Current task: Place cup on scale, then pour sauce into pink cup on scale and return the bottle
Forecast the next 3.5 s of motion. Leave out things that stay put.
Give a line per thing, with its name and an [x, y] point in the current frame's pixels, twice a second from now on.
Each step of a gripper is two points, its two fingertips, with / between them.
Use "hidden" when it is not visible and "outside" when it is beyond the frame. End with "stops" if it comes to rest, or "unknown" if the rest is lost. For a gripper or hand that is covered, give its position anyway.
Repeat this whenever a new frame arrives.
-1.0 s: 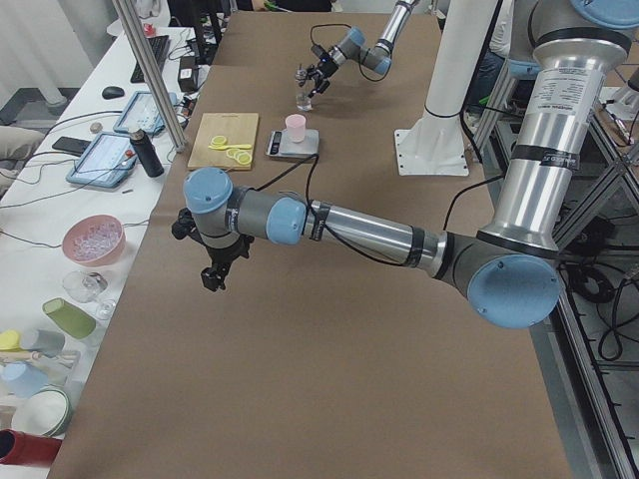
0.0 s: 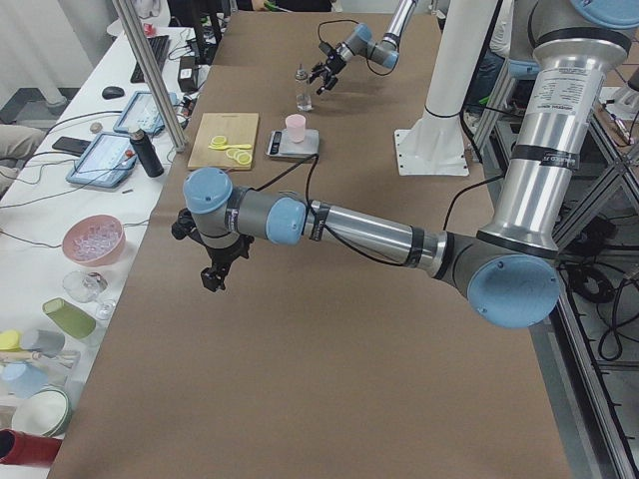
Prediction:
robot's left gripper: [222, 287]/[244, 259] [221, 287]/[243, 259] [222, 288]/[244, 259] [221, 288]/[243, 260] [221, 291]/[243, 262] [227, 307]/[247, 276] [240, 324]/[256, 289] [252, 342]/[264, 305]
robot's right gripper: [317, 93]/[309, 83] [323, 83]/[314, 73] [317, 61]/[311, 51] [306, 50]/[302, 39] [299, 35]/[295, 24] [299, 16]/[300, 9] [305, 8]/[305, 1] outside

